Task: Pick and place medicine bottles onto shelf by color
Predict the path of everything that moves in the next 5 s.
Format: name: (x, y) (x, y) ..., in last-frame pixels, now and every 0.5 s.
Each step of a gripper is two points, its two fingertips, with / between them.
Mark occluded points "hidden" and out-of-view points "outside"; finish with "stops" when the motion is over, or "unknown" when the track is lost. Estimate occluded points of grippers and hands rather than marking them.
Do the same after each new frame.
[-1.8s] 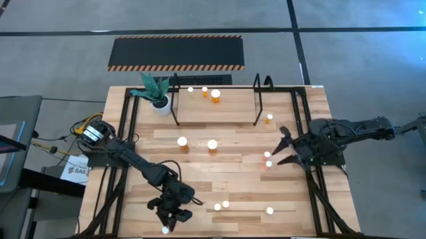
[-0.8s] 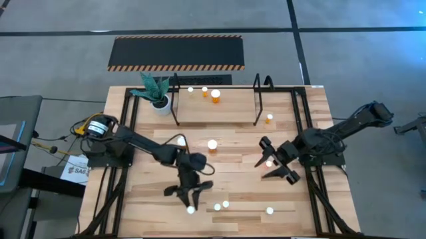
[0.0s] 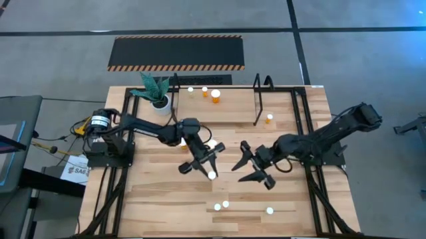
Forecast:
pink medicine bottle with white cap: (212, 176) (218, 149) (218, 143) (219, 143) (219, 143) (220, 143) stops
robot's left gripper: (213, 179)/(217, 176) (219, 152)/(223, 148) (221, 146)/(224, 143) stops
robot's right gripper: (240, 181)/(233, 170) (229, 161)/(228, 149) (224, 150)/(227, 139) (221, 147)/(224, 136) (216, 146)/(219, 137) stops

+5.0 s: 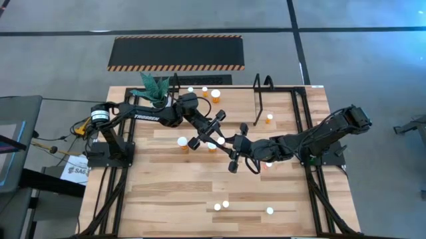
pink medicine bottle with white cap: (223, 143) (223, 142) (224, 142) (222, 142) (221, 140) (221, 140) (221, 140) (221, 140) (221, 140) (222, 139) (234, 139)
robot's left gripper: (223, 146)/(227, 142) (223, 146)/(227, 142) (224, 145)/(227, 141) (222, 145)/(225, 142) (221, 143)/(224, 139) (221, 141)/(224, 137) (221, 142)/(225, 138) (222, 142)/(225, 138) (221, 143)/(225, 138) (219, 145)/(227, 136) (216, 140)/(224, 130)
robot's right gripper: (217, 145)/(219, 140) (217, 145)/(219, 140) (217, 145)/(219, 140) (217, 146)/(219, 140) (217, 145)/(219, 140) (217, 145)/(219, 139) (217, 145)/(219, 139) (217, 144)/(219, 138) (217, 144)/(219, 138) (218, 143)/(220, 138) (231, 143)/(233, 137)

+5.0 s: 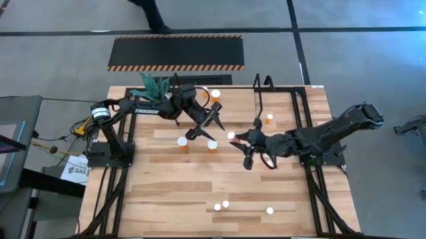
pink medicine bottle with white cap: (234, 139) (236, 140) (237, 140) (237, 140) (240, 139) (240, 138) (233, 140) (231, 140) (231, 139) (219, 144) (219, 126)
robot's left gripper: (216, 140)/(224, 130) (212, 147)/(213, 143) (229, 122)/(234, 119) (223, 103)/(229, 101) (231, 97)/(237, 94) (190, 98)/(198, 101) (173, 129)/(180, 138) (173, 156)/(180, 163) (182, 150)/(187, 160) (167, 150)/(174, 162) (164, 147)/(172, 159)
robot's right gripper: (231, 143)/(233, 137) (233, 145)/(235, 139) (233, 145)/(235, 139) (233, 145)/(235, 139) (234, 145)/(236, 139) (240, 138)/(241, 133) (228, 145)/(230, 139) (228, 145)/(230, 139) (227, 142)/(230, 136) (214, 146)/(217, 141) (214, 126)/(219, 123)

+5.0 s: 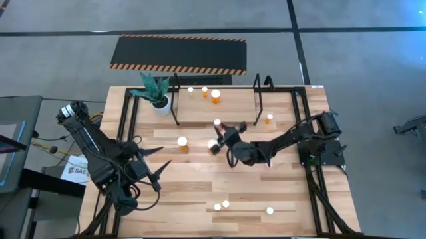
pink medicine bottle with white cap: (219, 126) (213, 136) (206, 147) (205, 151) (208, 151) (211, 151) (207, 155) (204, 165) stops
robot's left gripper: (164, 147)/(172, 159) (163, 146)/(169, 158) (168, 159)/(173, 170) (171, 156)/(177, 167) (177, 153)/(183, 162) (179, 148)/(186, 159) (178, 152)/(184, 163) (189, 163)/(192, 176) (197, 162)/(198, 175) (199, 161)/(199, 175) (200, 159)/(200, 173)
robot's right gripper: (214, 126)/(219, 123) (204, 136)/(207, 132) (200, 159)/(201, 154) (199, 155)/(201, 151) (199, 156)/(201, 151) (208, 155)/(209, 149) (201, 160)/(202, 154) (201, 171)/(201, 164) stops

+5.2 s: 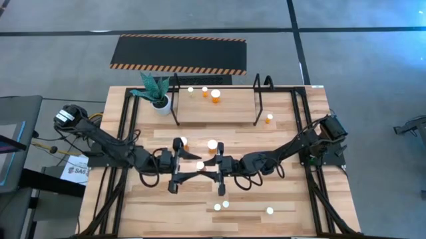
pink medicine bottle with white cap: (202, 167) (201, 166) (200, 165) (200, 165) (205, 160) (218, 147) (231, 131) (229, 123) (228, 118) (228, 114) (228, 111)
robot's left gripper: (202, 159)/(201, 172) (203, 156)/(202, 170) (202, 160)/(202, 169) (202, 163)/(202, 167) (203, 157)/(203, 162) (221, 144)/(222, 148) (232, 128)/(234, 131) (227, 113)/(230, 115) (229, 114)/(231, 117) (228, 108)/(230, 110) (227, 105)/(229, 106)
robot's right gripper: (198, 172)/(198, 165) (195, 169)/(196, 162) (195, 169)/(196, 162) (195, 170)/(196, 162) (218, 164)/(219, 152) (233, 154)/(237, 142) (233, 152)/(238, 140) (246, 140)/(252, 130) (242, 141)/(247, 129) (242, 126)/(248, 115) (244, 113)/(251, 103)

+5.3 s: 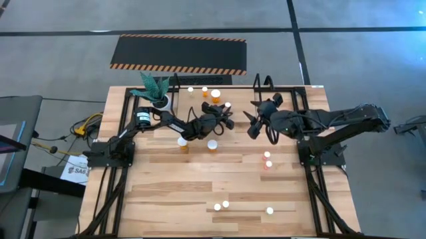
robot's left gripper: (227, 105)/(230, 107) (228, 107)/(232, 110) (226, 105)/(233, 111) (228, 103)/(235, 111) (215, 95)/(224, 102) (202, 123)/(208, 132) (196, 132)/(204, 141) stops
robot's right gripper: (244, 112)/(252, 102) (244, 112)/(252, 102) (247, 109)/(255, 100) (260, 104)/(268, 96) (258, 102)/(267, 94) (238, 109)/(244, 101) (231, 111)/(234, 101) (230, 109)/(232, 100) (227, 111)/(229, 101) (227, 110)/(229, 100) (224, 115)/(224, 105)

